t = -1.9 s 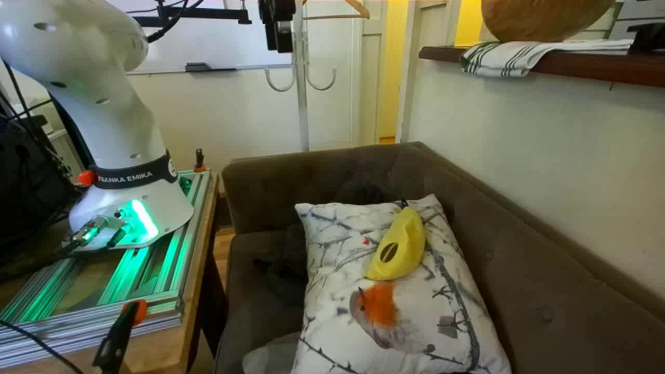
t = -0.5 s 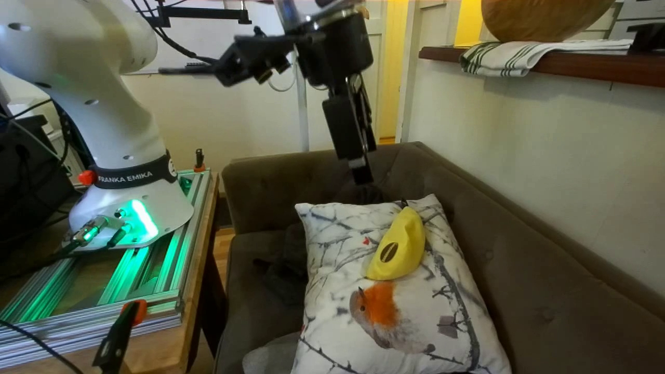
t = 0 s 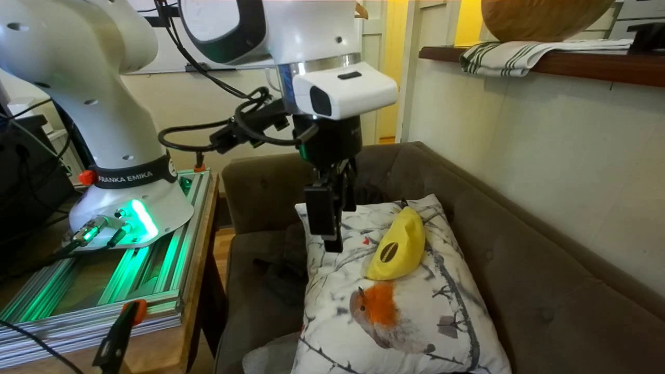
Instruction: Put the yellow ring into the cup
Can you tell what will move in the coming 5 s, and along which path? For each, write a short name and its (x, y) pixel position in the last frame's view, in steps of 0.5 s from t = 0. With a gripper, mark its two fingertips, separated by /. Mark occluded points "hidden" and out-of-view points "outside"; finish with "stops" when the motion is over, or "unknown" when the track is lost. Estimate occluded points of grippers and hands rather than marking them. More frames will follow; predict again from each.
gripper: (336, 250)/(350, 213) (337, 250)/(351, 213) (334, 287)/(352, 244) outside/(393, 330) outside outside outside outside outside outside outside

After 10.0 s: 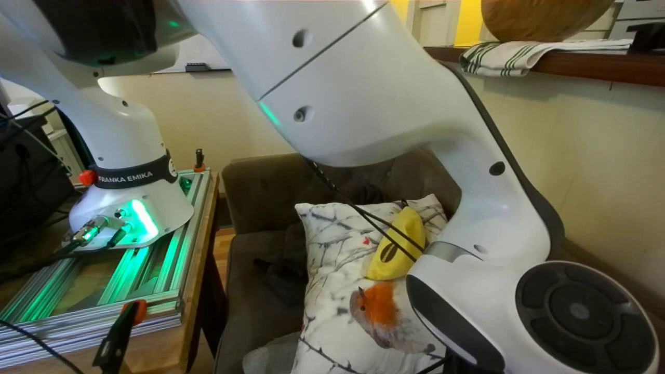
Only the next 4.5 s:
gripper: outside outside outside outside outside outside outside outside outside/(434, 352) outside/(418, 361)

